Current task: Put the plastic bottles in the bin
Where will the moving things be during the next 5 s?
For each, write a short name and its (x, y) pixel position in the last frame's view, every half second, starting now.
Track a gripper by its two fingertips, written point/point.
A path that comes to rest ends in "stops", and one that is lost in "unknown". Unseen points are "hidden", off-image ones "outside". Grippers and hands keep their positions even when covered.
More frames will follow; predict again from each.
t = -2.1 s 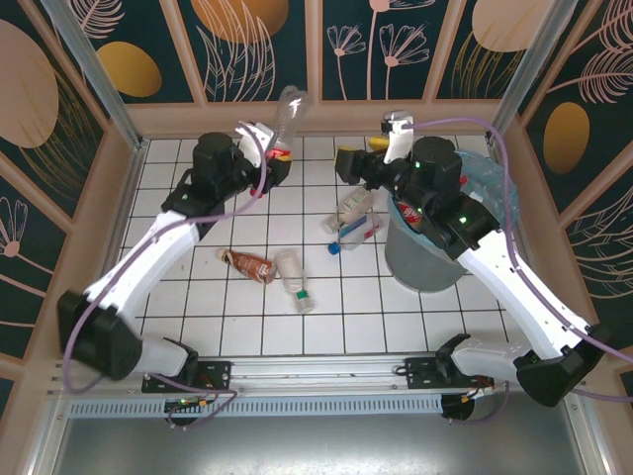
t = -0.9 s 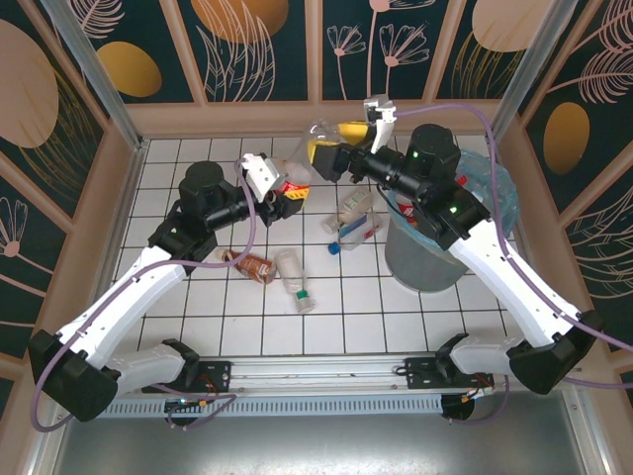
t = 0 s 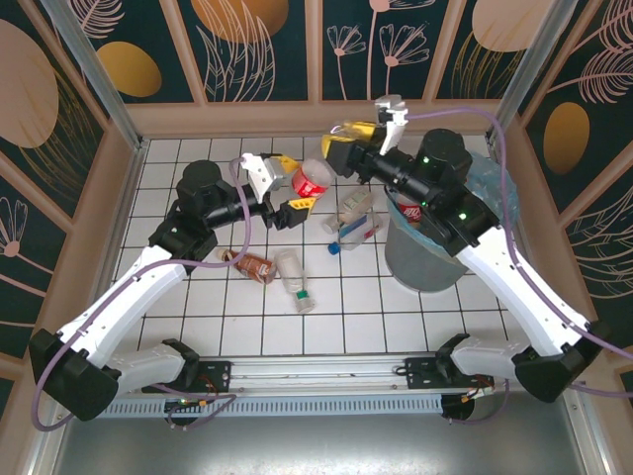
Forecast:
large clear cola bottle with red label: (324, 159) (415, 135) (427, 164) (439, 193) (448, 217) stops
robot's left gripper: (299, 166)/(315, 198) (303, 155)/(320, 193) (305, 156)/(321, 192) (306, 158)/(322, 193) (307, 161)/(323, 196) (305, 159)/(322, 193) (271, 148)/(303, 162) (281, 187)/(308, 199) (226, 213)/(257, 214) (193, 200)/(229, 196) (193, 199)/(229, 195)
robot's right gripper: (325, 138)/(343, 128) (414, 111)/(443, 107) (469, 138)/(503, 141) (445, 186)/(469, 190) (438, 198)/(460, 201) (435, 184)/(470, 192) (448, 156)/(483, 162) (393, 168)/(420, 159) (303, 227)/(327, 212) (281, 261)/(311, 247) (283, 276)/(305, 266)

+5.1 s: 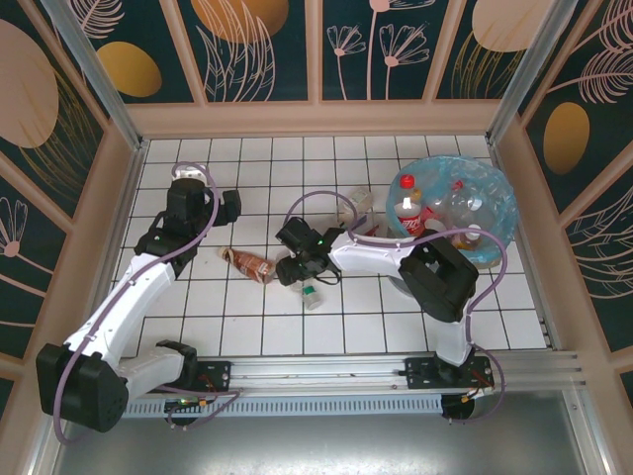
clear bottle with green band: (299, 278) (306, 232) (415, 151) (430, 197) (435, 212) (437, 222) stops
robot's left gripper: (194, 198)/(230, 194) (201, 176)/(233, 174) (260, 159)/(292, 170) (264, 161)/(296, 172) (263, 160)/(296, 171) (263, 160)/(296, 171) (261, 162)/(295, 171) (259, 164)/(293, 174) (254, 168)/(289, 176) (232, 192)/(267, 190) (182, 222)/(218, 210)
robot's right gripper: (285, 275)/(303, 268) (289, 219)/(305, 212) (404, 141)/(427, 138) (425, 202)/(445, 201) (425, 201)/(456, 198) (433, 187)/(453, 187) (432, 202)/(438, 203) (428, 202)/(435, 203) (422, 198)/(439, 201) (358, 162)/(382, 157) (258, 235)/(281, 220)

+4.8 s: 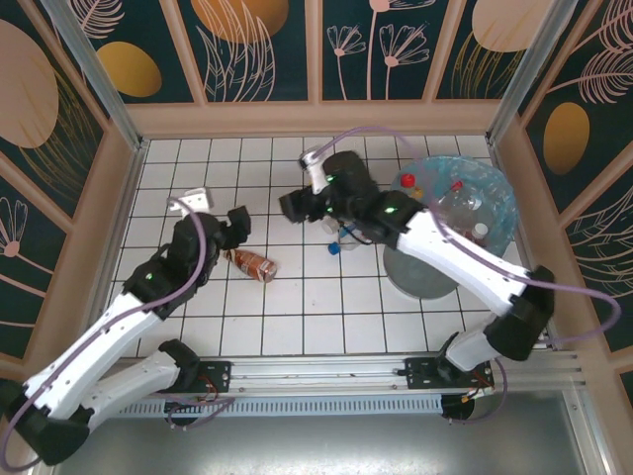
brown coffee bottle: (251, 263) (251, 263) (251, 263) (263, 225) (378, 123) (446, 164) (442, 194) (444, 194) (445, 189) stops
robot's left gripper: (204, 215)/(239, 208) (178, 229)/(214, 217) (179, 228)/(215, 217) (186, 209)/(223, 201) (268, 144)/(302, 151) (341, 163)/(371, 181) (342, 162)/(372, 181) (340, 162)/(371, 181) (336, 169)/(367, 187) (309, 159)/(346, 172) (237, 182)/(274, 184)
robot's right gripper: (284, 199)/(309, 186) (245, 260)/(267, 243) (244, 273)/(261, 257) (253, 259)/(266, 247) (363, 143)/(386, 138) (436, 181)/(458, 183) (426, 193)/(458, 196) (434, 186)/(452, 188) (427, 191)/(455, 197) (427, 160)/(455, 163) (319, 198)/(348, 195)

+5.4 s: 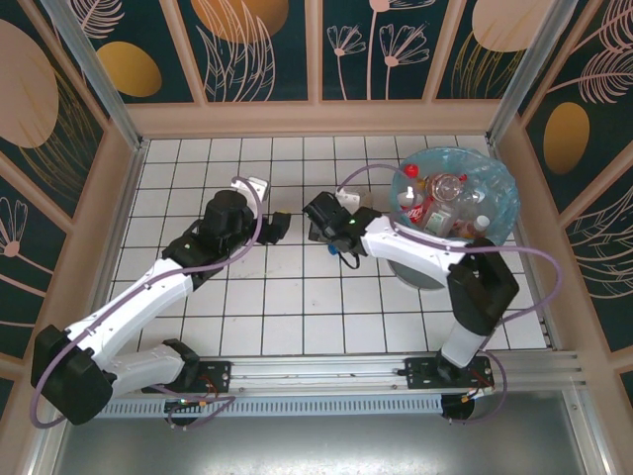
clear bottle with blue cap: (356, 233) (356, 233) (358, 234) (367, 228) (403, 197) (439, 167) (454, 169) (454, 191) (455, 213) (460, 222) (463, 223)
robot's left gripper: (249, 199)/(283, 211) (291, 231)/(311, 259) (291, 230)/(307, 265) (288, 226)/(306, 260) (269, 205)/(293, 241) (272, 167)/(296, 199) (319, 185)/(338, 216) (316, 182)/(337, 213) (316, 182)/(337, 214) (320, 187)/(340, 218) (315, 183)/(337, 213)
robot's right gripper: (322, 227)/(354, 233) (336, 229)/(365, 239) (346, 235)/(371, 244) (346, 236)/(365, 242) (304, 225)/(326, 225) (380, 149)/(404, 153) (427, 190)/(455, 190) (432, 191)/(473, 188) (447, 195)/(458, 195) (449, 210)/(482, 215) (462, 173)/(502, 183)

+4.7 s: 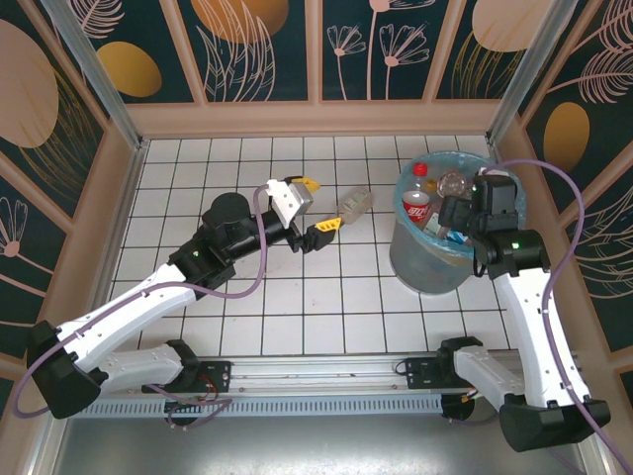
clear bottle with pale label: (349, 209) (349, 209) (349, 209) (349, 209) (350, 208) (350, 209) (303, 183) (376, 131) (399, 160) (422, 190) (445, 220)
robot's left gripper: (320, 187)/(340, 218) (304, 174)/(332, 199) (244, 165)/(279, 167) (237, 179)/(273, 182) (237, 180)/(273, 183) (236, 180)/(272, 183) (216, 176)/(254, 177) (254, 176)/(285, 187) (330, 202)/(351, 230) (328, 200)/(350, 228) (322, 198)/(346, 227)
robot's right gripper: (453, 206)/(491, 213) (456, 158)/(489, 165) (333, 168)/(363, 167) (324, 204)/(358, 211) (341, 203)/(370, 215) (341, 205)/(358, 211) (295, 184)/(314, 185) (360, 141)/(383, 136) (415, 184)/(438, 181) (419, 187)/(457, 182) (426, 175)/(444, 174)

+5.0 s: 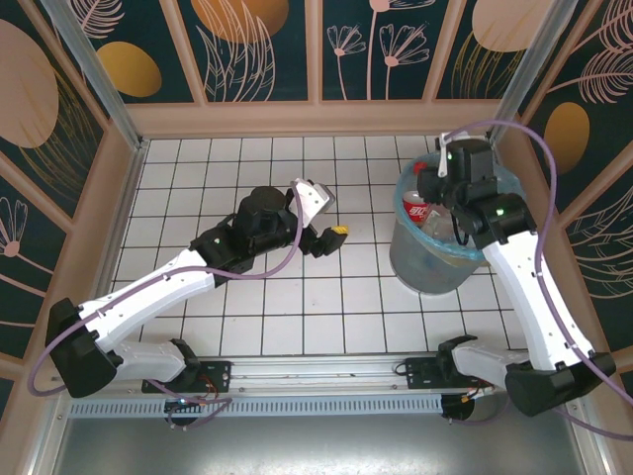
clear bottle with blue cap: hidden hidden (469, 236) (469, 236) (469, 235) (469, 235) (469, 234) (469, 234) hidden (475, 231) (482, 229)
clear bottle with pale label: (445, 220) (443, 226) (446, 223) (450, 223) (452, 225) (449, 226) (447, 227) (445, 228) (445, 228) (452, 227) (463, 225)
robot's left gripper: (322, 198)/(346, 227) (323, 199)/(346, 228) (320, 200)/(344, 228) (318, 200)/(343, 228) (318, 200)/(343, 228) (318, 200)/(342, 227) (316, 198)/(341, 225) (280, 177)/(318, 195) (176, 203)/(216, 192) (161, 222)/(197, 208) (159, 224)/(194, 209)
robot's right gripper: (427, 174)/(445, 173) (417, 192)/(435, 193) (457, 140)/(480, 144) (461, 177)/(479, 183) (459, 173)/(481, 182) (475, 188)/(488, 193) (456, 203)/(463, 206) (467, 161)/(488, 172) (280, 182)/(303, 175) (318, 231)/(336, 226) (373, 213)/(391, 211)

